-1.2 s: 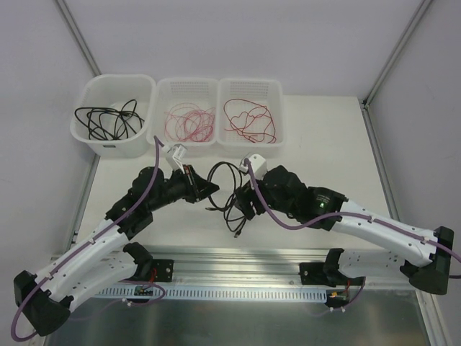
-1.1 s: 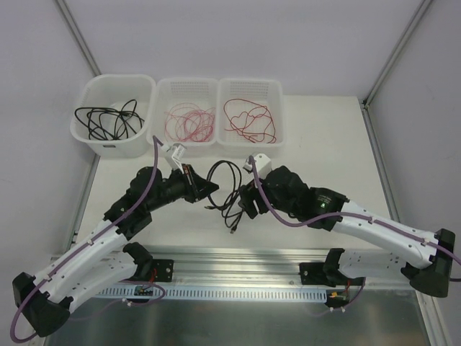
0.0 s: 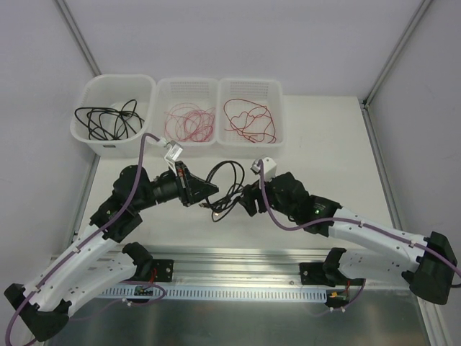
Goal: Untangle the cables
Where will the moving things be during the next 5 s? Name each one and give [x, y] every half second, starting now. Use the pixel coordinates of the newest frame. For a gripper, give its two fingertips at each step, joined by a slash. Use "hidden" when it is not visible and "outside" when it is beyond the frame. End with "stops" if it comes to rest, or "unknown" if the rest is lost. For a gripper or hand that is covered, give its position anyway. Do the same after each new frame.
coiled black cable: [223, 186] [224, 186] [216, 186] [207, 188] [205, 191] [191, 186] [172, 143] [145, 134] [119, 125] stops
black USB cable: [227, 204] [233, 209] [235, 208] [262, 195] [276, 189] [279, 192] [269, 203] [269, 207] [269, 211] [269, 212] [266, 210]
robot's left gripper: [217, 187]/[218, 187] [218, 187]/[218, 187] [206, 185]/[207, 186] [190, 188]/[191, 188] [183, 190]/[185, 190] [180, 189]/[181, 189] [155, 136]/[156, 136] [113, 91]/[114, 90] [109, 106]/[110, 104] [101, 117]/[114, 98] [151, 127]/[172, 119]
robot's right gripper: [239, 200]/[253, 189] [241, 199]/[250, 190] [256, 191]/[257, 190] [293, 182]/[294, 182] [310, 179]/[311, 179] [304, 175]/[305, 175] [292, 194]/[293, 193] [291, 196]/[292, 195] [291, 198]/[291, 198] [291, 201]/[291, 201] [289, 197]/[289, 197]

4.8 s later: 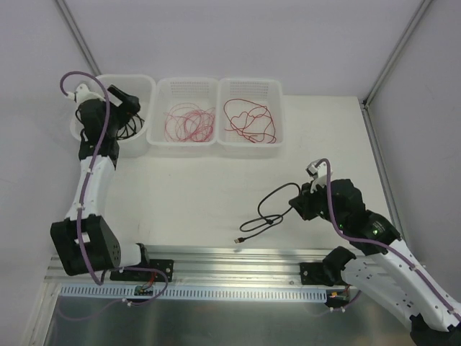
black USB cable: [269, 213] [261, 204] [249, 197] [242, 193] [237, 191] [230, 179] [172, 125] [133, 113] [121, 123] stops
robot's left gripper: [119, 113]/[137, 97] [178, 154]/[195, 160] [208, 187]/[217, 204] [227, 191]/[238, 209] [238, 186]/[239, 188] [234, 182]/[236, 183] [174, 113]/[176, 113] [114, 89]/[115, 88] [101, 112]/[116, 96] [85, 129]/[105, 112] [107, 167]/[136, 159]
robot's right gripper: [291, 201]/[291, 201] [283, 191]/[284, 191] [271, 184]/[271, 184] [261, 179]/[261, 178] [257, 178]/[258, 178] [257, 185]/[271, 178] [278, 194]/[299, 183] [283, 203]/[305, 190] [281, 206]/[303, 193] [300, 201]/[326, 192] [336, 193]/[368, 193]

